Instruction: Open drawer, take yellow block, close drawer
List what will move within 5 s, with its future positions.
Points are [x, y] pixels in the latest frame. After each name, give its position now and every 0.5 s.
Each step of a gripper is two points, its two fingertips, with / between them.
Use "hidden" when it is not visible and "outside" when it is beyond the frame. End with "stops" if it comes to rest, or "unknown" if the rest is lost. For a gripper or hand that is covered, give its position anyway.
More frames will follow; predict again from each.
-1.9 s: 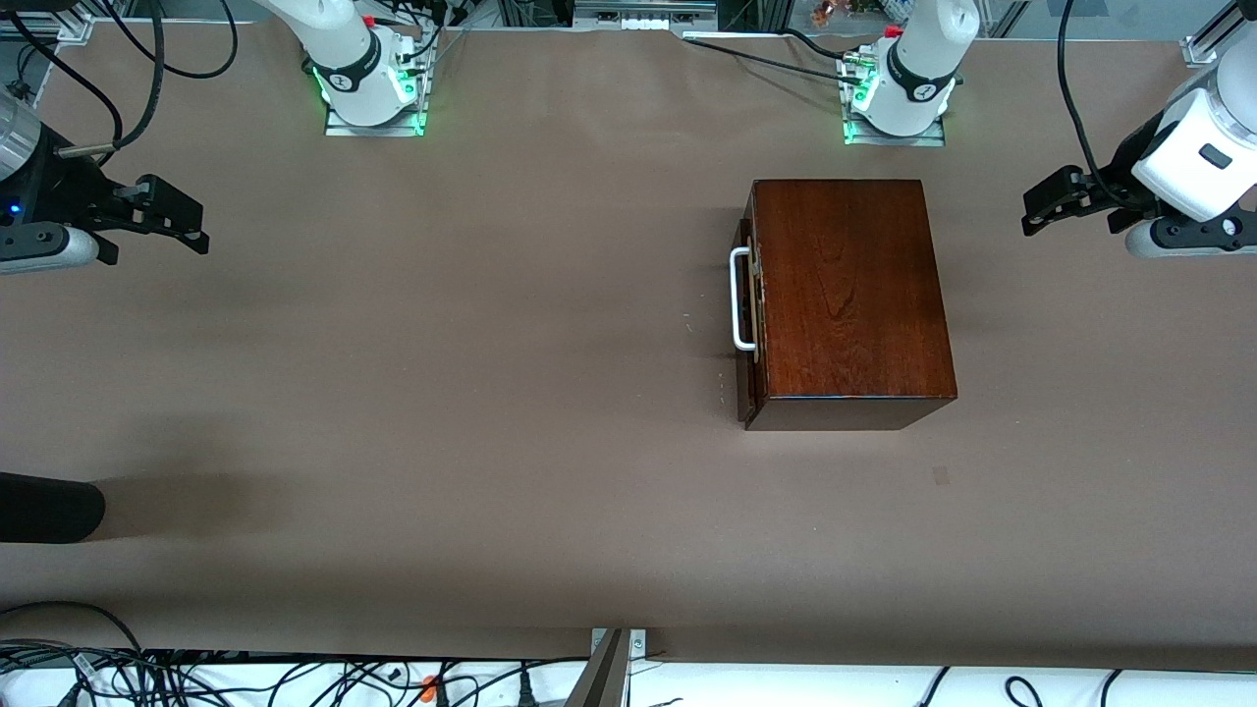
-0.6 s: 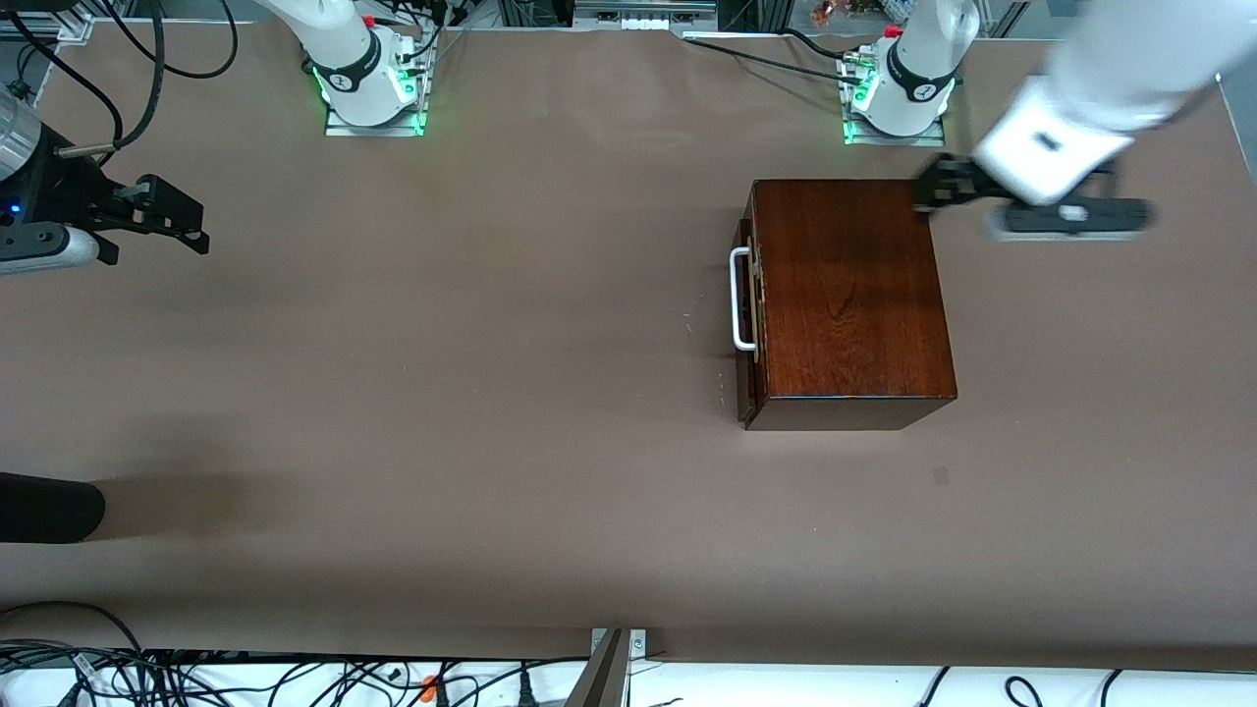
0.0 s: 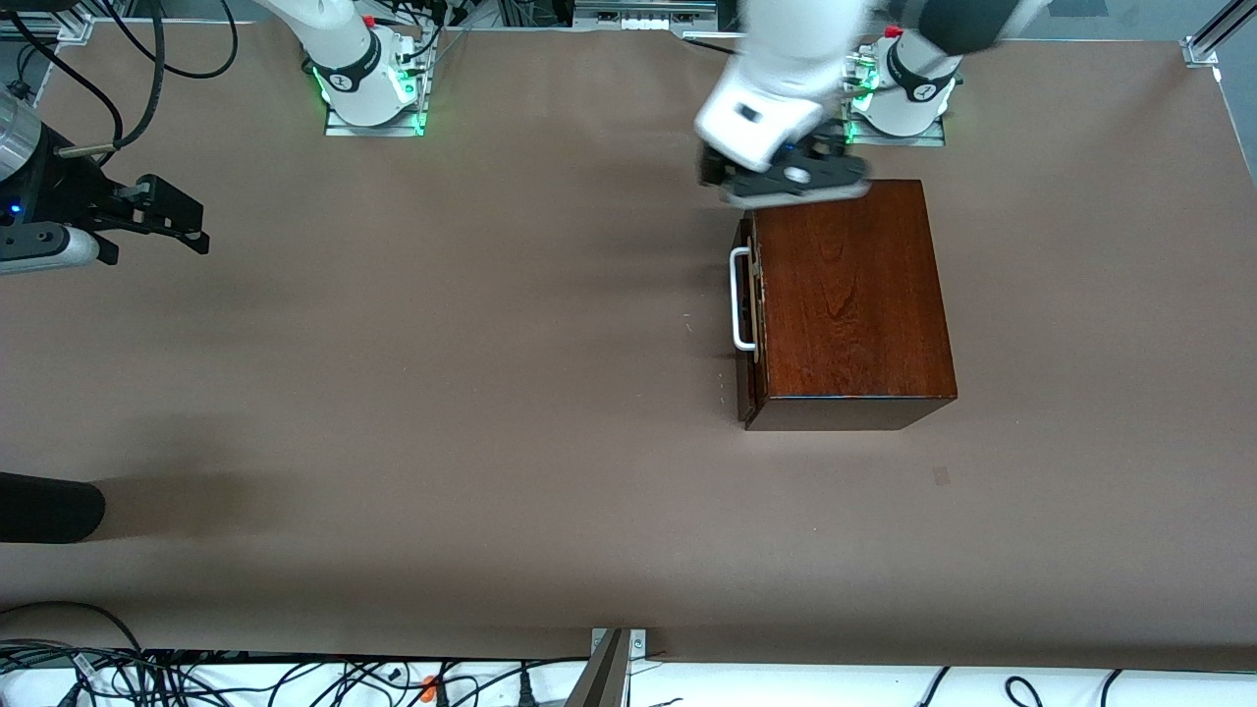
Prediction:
wooden drawer with white handle: [823, 300] [823, 300] [823, 300] [823, 300] [823, 300] [822, 300] [812, 300] [794, 300] [769, 300] [744, 300] [730, 300]
yellow block: hidden hidden hidden hidden hidden hidden hidden [755, 295] [731, 295] [705, 295] [690, 295]
robot's left gripper: [722, 191]/[796, 183] [686, 216]/[755, 207] [680, 259]/[740, 255] [684, 281]/[739, 279] [691, 295]/[743, 293] [687, 299]/[739, 297] [675, 302]/[727, 298] [657, 304]/[709, 298] [630, 304]/[683, 298] [601, 305]/[653, 298] [593, 305]/[645, 298]

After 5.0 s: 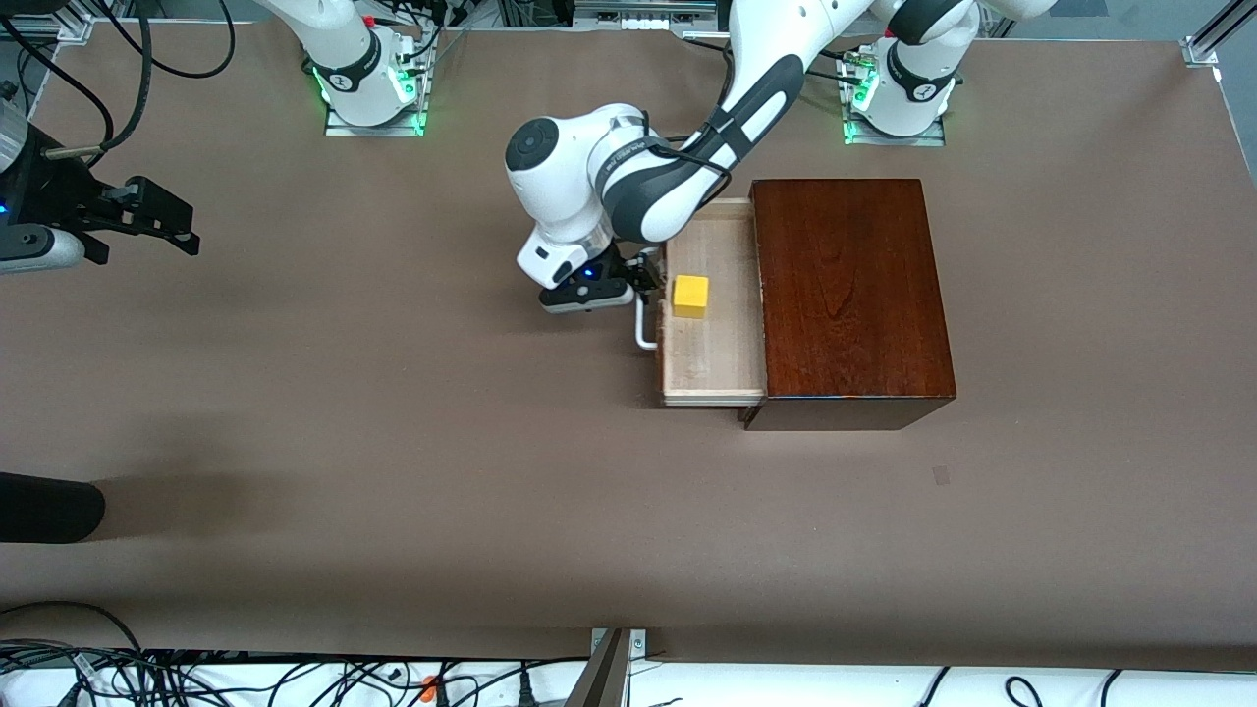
robot's left gripper: [590, 304]/[642, 297] [573, 297]/[626, 292] [599, 249]/[667, 244] [838, 252]/[916, 243] [978, 264]/[1056, 262] [1030, 262]/[1106, 269] [1016, 261]/[1092, 269] stops
robot's right gripper: [108, 256]/[192, 248] [108, 256]/[192, 248] [109, 256]/[193, 248] [123, 259]/[207, 250] [156, 276]/[239, 263] [272, 298]/[346, 277] [458, 299]/[513, 255] [588, 297]/[614, 240] [648, 292]/[661, 237] [673, 308]/[681, 256] [674, 311]/[680, 261]

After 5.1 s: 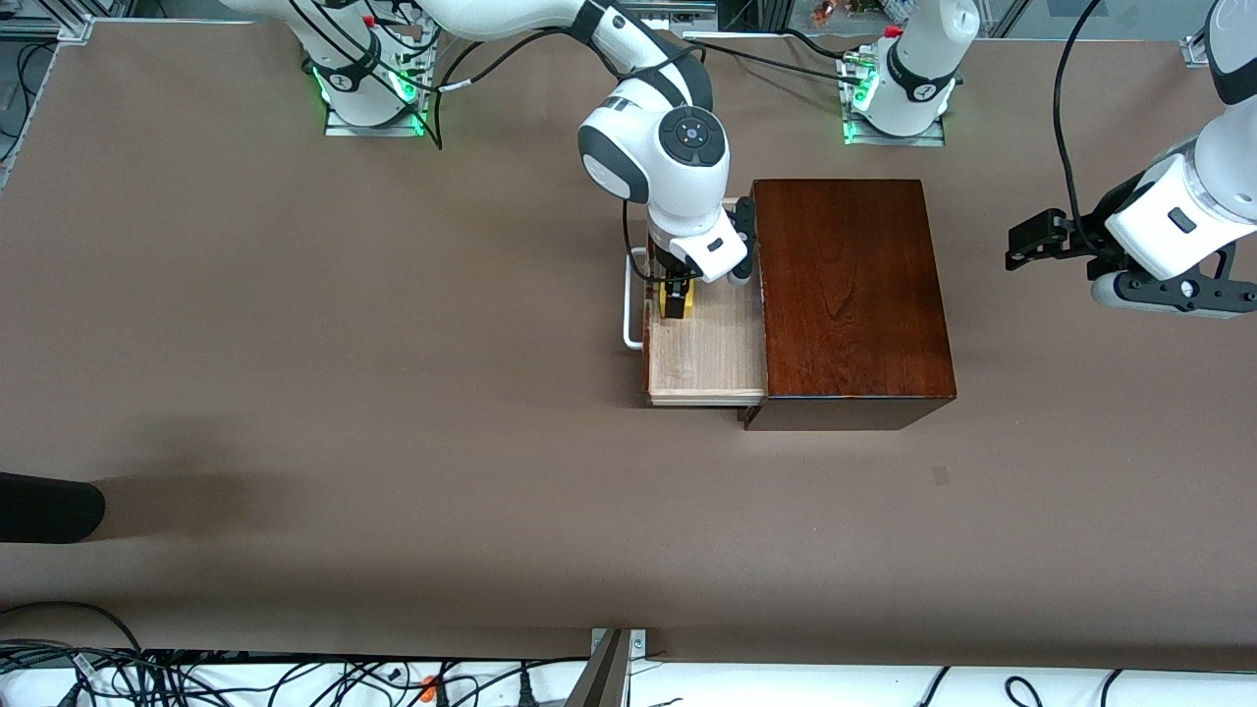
wooden drawer with white handle: [717, 300] [717, 300] [717, 300] [717, 300] [717, 300] [717, 300] [717, 300] [717, 300] [717, 300] [728, 300] [752, 300]
yellow block: [676, 297] [677, 290] [655, 288] [495, 306] [265, 322] [207, 324] [273, 358] [313, 364] [353, 370] [373, 373] [370, 374]
robot's left gripper: [1010, 262]/[1086, 271] [1010, 262]/[1086, 271] [1010, 262]/[1086, 271] [1010, 262]/[1087, 271] [960, 249]/[1037, 268] [768, 212]/[814, 269] [639, 226]/[645, 285] [629, 251]/[616, 303] [634, 261]/[621, 311] [643, 268]/[632, 318] [667, 269]/[658, 321]
robot's right gripper: [674, 312]/[680, 262] [676, 314]/[678, 285] [672, 289]/[679, 257] [475, 326]/[505, 292] [217, 328]/[265, 302] [176, 331]/[219, 311] [247, 368]/[282, 353] [309, 376]/[341, 365] [351, 378]/[382, 371] stops

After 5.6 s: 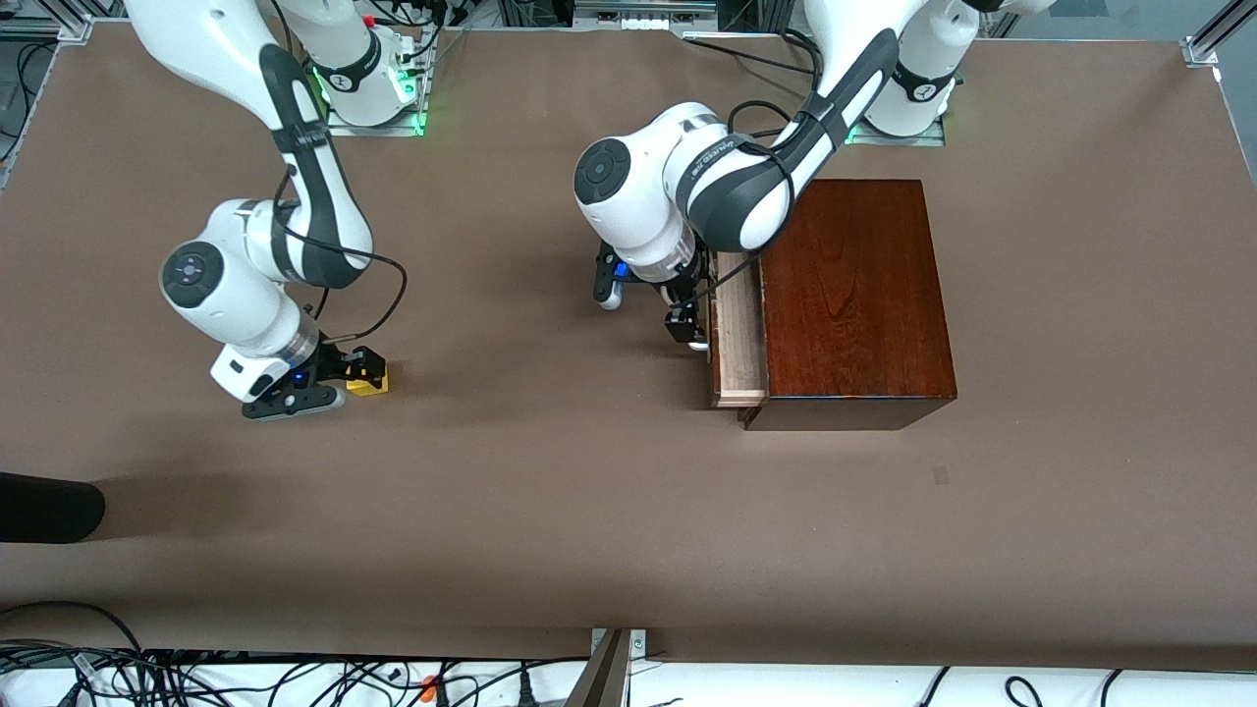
wooden drawer with white handle: [780, 300] [797, 300] [814, 300] stops
robot's left gripper: [704, 279]/[699, 333] [727, 290]/[725, 345] [750, 290]/[751, 346] [752, 290]/[754, 346] [729, 295]/[744, 353] [809, 322]/[851, 384] [944, 288]/[1013, 341] [1009, 254]/[1087, 288] [1028, 234]/[1104, 254] [1012, 248]/[1087, 260] [1014, 239]/[1089, 251]
robot's right gripper: [320, 393]/[375, 384] [291, 386]/[351, 377] [242, 343]/[305, 335] [200, 275]/[271, 264] [124, 253]/[200, 242] [129, 247]/[207, 238] [68, 242]/[159, 238] [89, 245]/[180, 239] [124, 251]/[207, 242] stops

